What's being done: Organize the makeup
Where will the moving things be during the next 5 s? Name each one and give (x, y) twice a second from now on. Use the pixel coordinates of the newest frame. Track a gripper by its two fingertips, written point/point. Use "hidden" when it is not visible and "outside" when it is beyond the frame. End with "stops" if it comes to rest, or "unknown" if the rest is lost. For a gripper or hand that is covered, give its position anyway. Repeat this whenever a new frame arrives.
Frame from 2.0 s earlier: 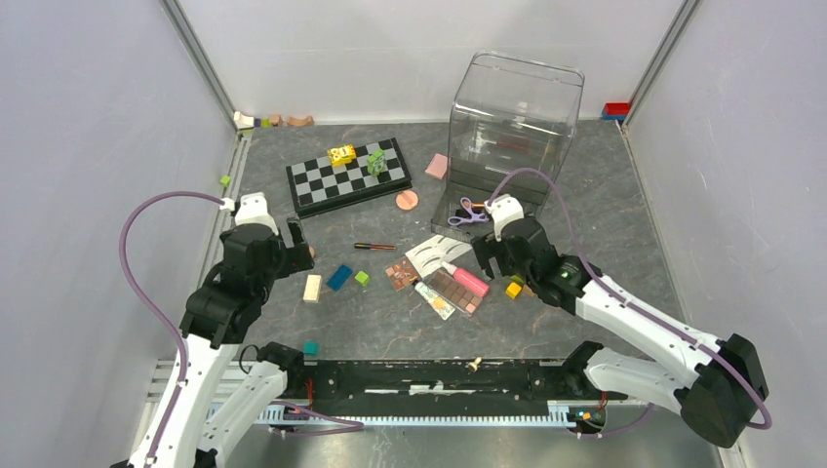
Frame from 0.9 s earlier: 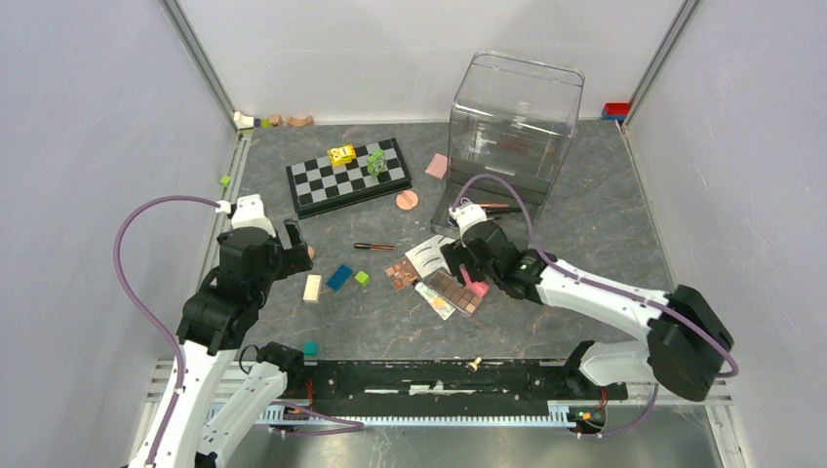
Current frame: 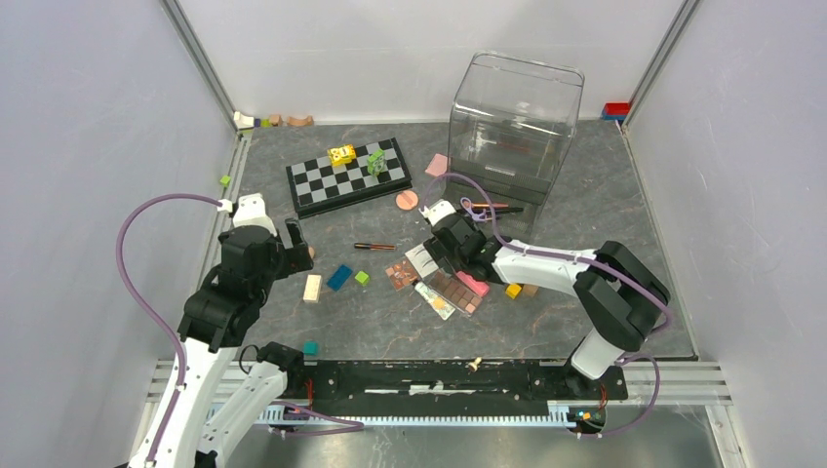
clear organizer drawer: (487, 213) (488, 213) (489, 212) (492, 206) (494, 200) (497, 194) (498, 190) stops
pink bottle with white cap: (468, 281) (479, 274) (490, 269) stops
robot's right gripper: (450, 259)/(473, 243) (460, 248)/(465, 244) (466, 244)/(466, 244) (470, 235)/(470, 235) (485, 223)/(485, 223) (499, 214)/(499, 214) (507, 214)/(507, 214) (510, 205)/(510, 205) (513, 200)/(513, 200) (500, 196)/(500, 196) (486, 207)/(491, 197)

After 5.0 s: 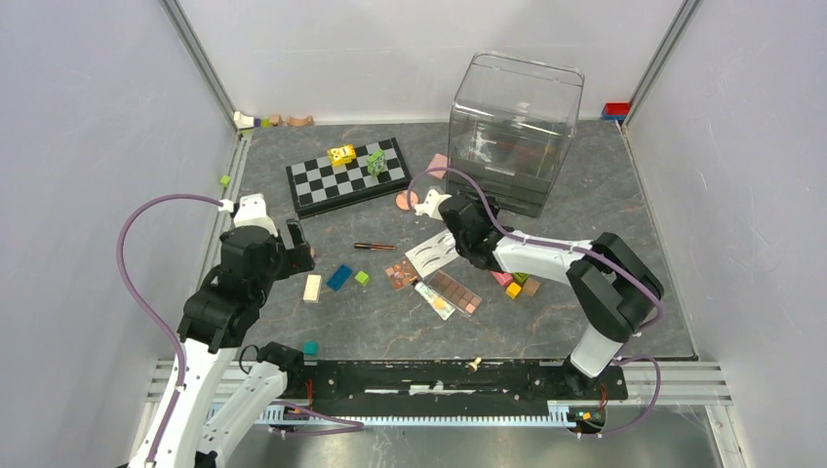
robot's right gripper: (487, 208)/(492, 197) (506, 211)/(510, 195) (505, 205)/(507, 189) (507, 200)/(510, 185) (507, 194)/(510, 181) (510, 192)/(514, 180) (511, 187)/(512, 186) (506, 190)/(506, 190) (499, 194)/(503, 184) (501, 191)/(506, 178) (502, 184)/(506, 176)

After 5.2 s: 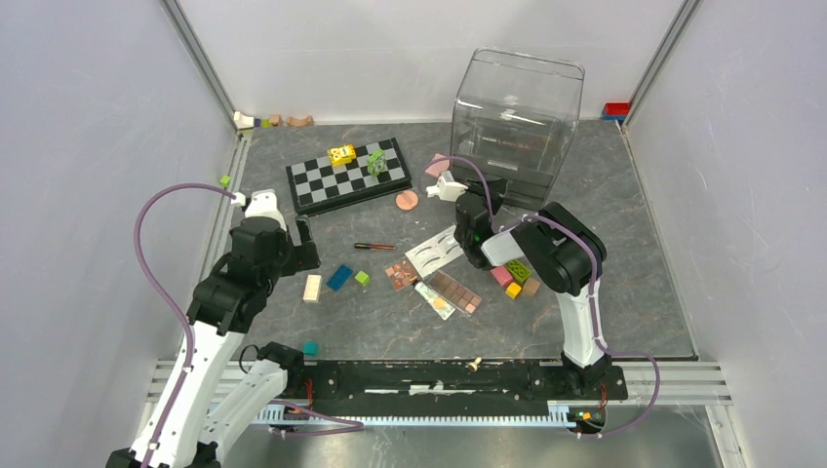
clear organizer drawer: (501, 182) (500, 186) (499, 190) (497, 195) stops
robot's right gripper: (505, 179)/(505, 177) (505, 178)/(505, 178) (500, 194)/(500, 194) (495, 207)/(495, 207) (492, 217)/(497, 208) (486, 222)/(498, 204) (469, 228)/(493, 204) (440, 269)/(467, 243) (417, 286)/(441, 261) (387, 267)/(400, 235) (375, 263)/(383, 233)

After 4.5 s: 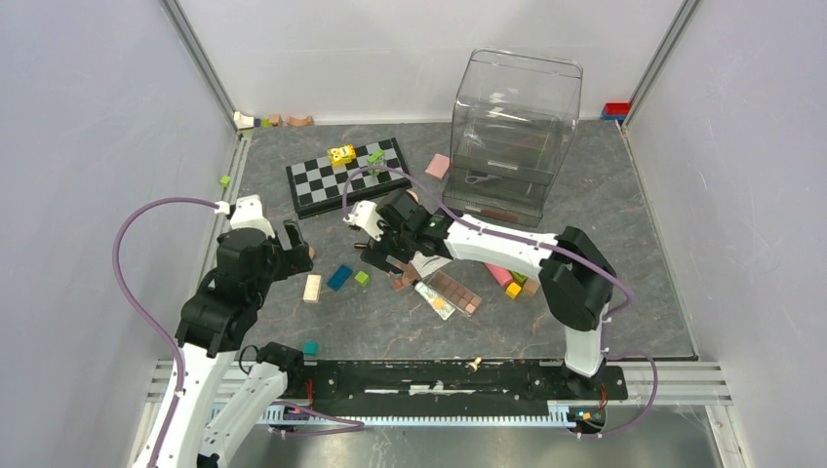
robot's left gripper: (264, 253)/(305, 245) (263, 254)/(304, 244) (261, 254)/(302, 244) (260, 254)/(301, 244) (259, 230)/(301, 217) (275, 189)/(313, 169) (263, 177)/(298, 151) (237, 165)/(266, 132) (201, 167)/(226, 132) (200, 158)/(224, 122) (230, 211)/(266, 183)
robot's right gripper: (387, 267)/(400, 235) (375, 263)/(383, 233) (375, 255)/(381, 235) (377, 251)/(378, 249) (409, 197)/(410, 194) (483, 182)/(484, 180) (495, 198)/(496, 196) (488, 200)/(502, 179) stops

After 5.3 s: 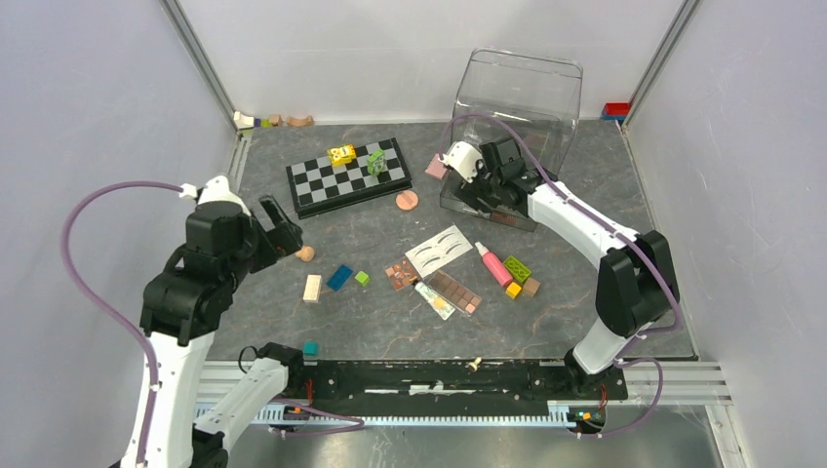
robot's left gripper: (258, 248)/(298, 230) (262, 263)/(302, 254) (260, 257)/(301, 249) stops
robot's right gripper: (479, 203)/(496, 178) (470, 214)/(483, 191) (470, 217)/(478, 202) (472, 219)/(478, 209) (472, 218)/(474, 214) (479, 223)/(480, 221) (480, 224)/(481, 221) (486, 221)/(487, 219) (496, 222)/(496, 220) stops

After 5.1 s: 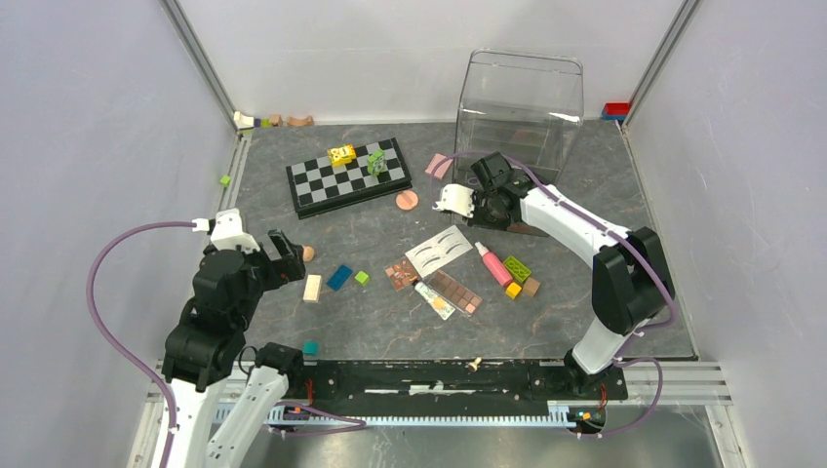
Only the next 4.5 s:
long brown eyeshadow palette: (454, 292) (454, 292) (454, 292) (454, 292) (454, 292) (454, 292) (454, 292) (456, 287) (467, 264) (478, 240)
robot's right gripper: (494, 223)/(494, 220) (491, 229)/(493, 216) (485, 215)/(497, 201) (489, 241)/(507, 231) (467, 303)/(485, 284) (461, 312)/(479, 284) (458, 316)/(474, 288) (459, 310)/(468, 294) (466, 297)/(477, 281) (474, 246)/(490, 232)

